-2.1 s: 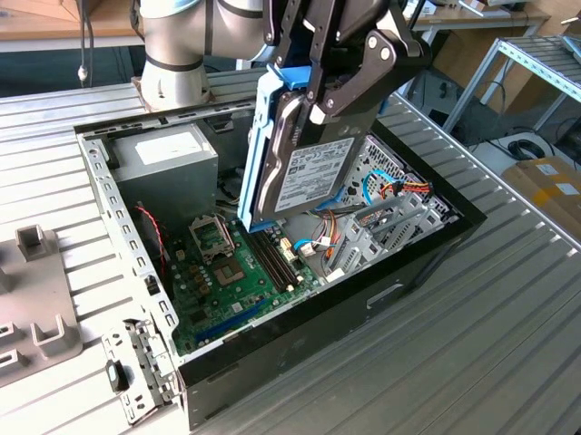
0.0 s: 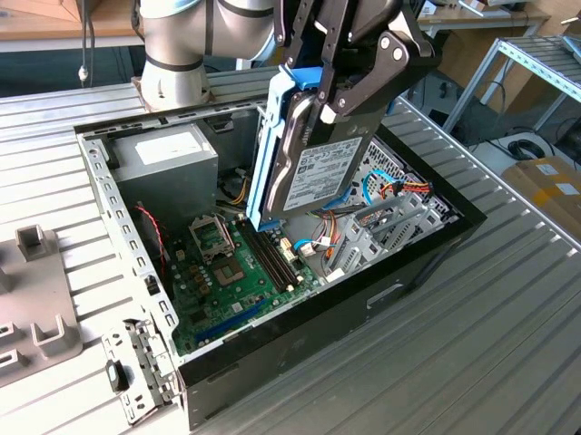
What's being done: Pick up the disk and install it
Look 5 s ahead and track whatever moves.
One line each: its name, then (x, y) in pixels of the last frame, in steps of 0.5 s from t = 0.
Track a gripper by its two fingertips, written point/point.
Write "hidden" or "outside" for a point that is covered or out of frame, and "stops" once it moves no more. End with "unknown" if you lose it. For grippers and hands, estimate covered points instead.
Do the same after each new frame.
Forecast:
hard disk in blue caddy: (318, 147) (320, 147) (322, 147) (324, 147) (326, 147) (328, 146) (331, 146) (333, 146) (335, 146) (338, 146) (342, 145)
gripper: (300, 119)/(318, 141) (302, 119)/(320, 141) (305, 119)/(323, 140) (307, 119)/(325, 140) (309, 118)/(328, 140) (311, 118)/(330, 140) (313, 118)/(332, 140) (316, 118)/(334, 140) (318, 118)/(337, 139) stops

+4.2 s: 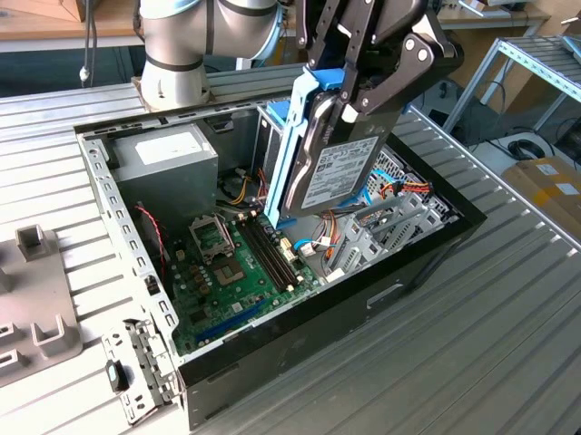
hard disk in blue caddy: (336, 146) (339, 145) (343, 145) (346, 145) (348, 145) (349, 145) (351, 145) (353, 145) (354, 144) stops
gripper: (319, 118)/(338, 139) (321, 118)/(340, 139) (326, 118)/(344, 139) (329, 118)/(348, 139) (331, 118)/(350, 138) (333, 118)/(352, 138) (334, 118)/(353, 138) (336, 118)/(355, 138) (338, 118)/(357, 138) stops

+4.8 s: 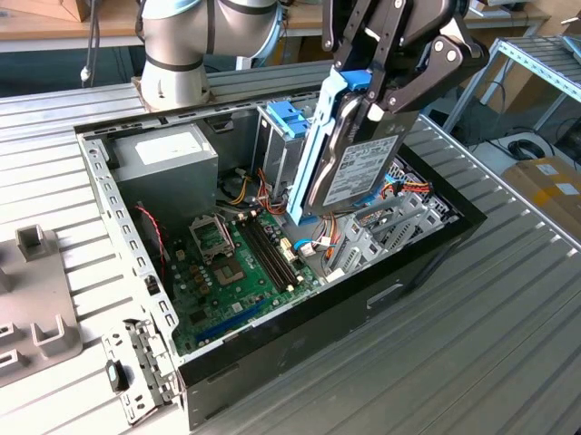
hard disk in blue caddy: (358, 144) (359, 144) (361, 144) (363, 144) (365, 143) (367, 143) (370, 143) (372, 142) (374, 142) stops
gripper: (342, 117)/(361, 137) (344, 117)/(363, 137) (346, 117)/(365, 137) (348, 117)/(367, 137) (350, 117)/(369, 136) (353, 117)/(372, 136) (356, 116)/(375, 135) (358, 116)/(378, 135) (361, 116)/(380, 135) stops

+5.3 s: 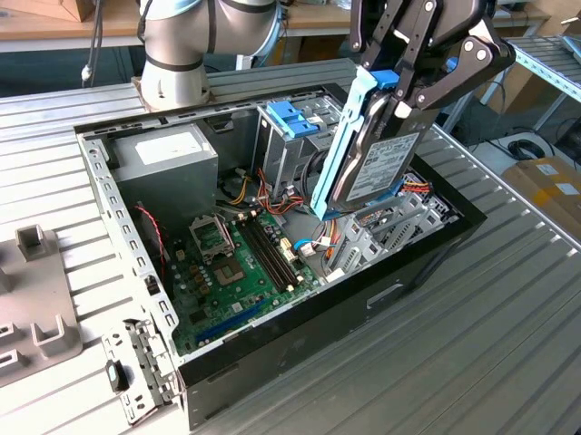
hard disk in blue caddy: (379, 142) (381, 142) (383, 141) (386, 141) (388, 141) (389, 141) (391, 140) (392, 140) (394, 140) stops
gripper: (367, 115)/(386, 134) (369, 115)/(388, 133) (371, 115)/(391, 133) (374, 114)/(394, 132) (376, 114)/(395, 132) (378, 114)/(397, 132) (380, 114)/(399, 132) (382, 114)/(401, 131) (384, 113)/(403, 131) stops

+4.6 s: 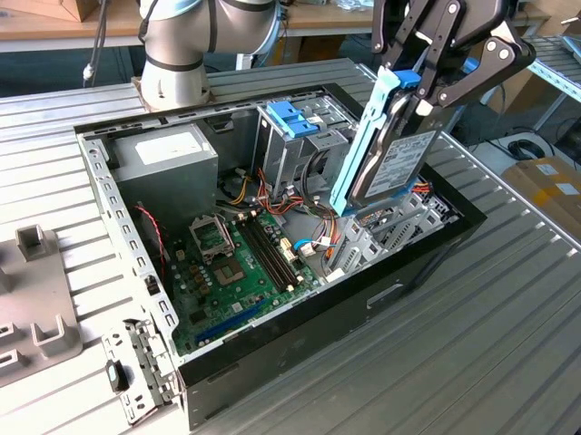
hard disk in blue caddy: (396, 140) (398, 140) (399, 140) (400, 140) (402, 140) (404, 140) (406, 139) (407, 139) (409, 139) stops
gripper: (386, 113)/(405, 131) (388, 113)/(407, 130) (389, 113)/(409, 130) (391, 113)/(411, 130) (393, 113)/(412, 130) (395, 112)/(414, 129) (397, 112)/(417, 129) (399, 112)/(419, 129) (401, 112)/(420, 129) stops

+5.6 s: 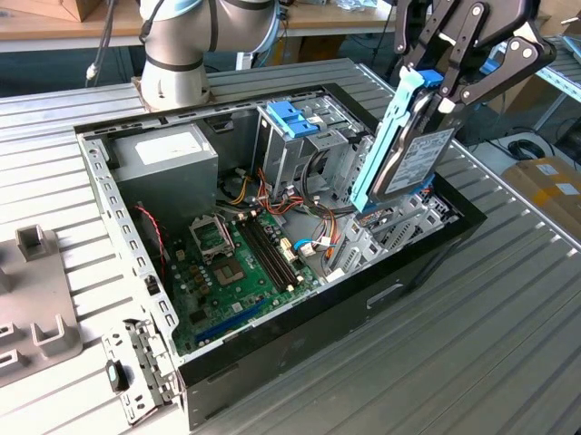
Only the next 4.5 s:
hard disk in blue caddy: (414, 139) (415, 138) (417, 138) (418, 138) (419, 138) (421, 138) (422, 137) stops
gripper: (406, 111)/(426, 128) (408, 111)/(428, 127) (410, 111)/(430, 127) (412, 111)/(432, 127) (414, 111)/(434, 127) (416, 110)/(436, 126) (418, 110)/(438, 126) stops

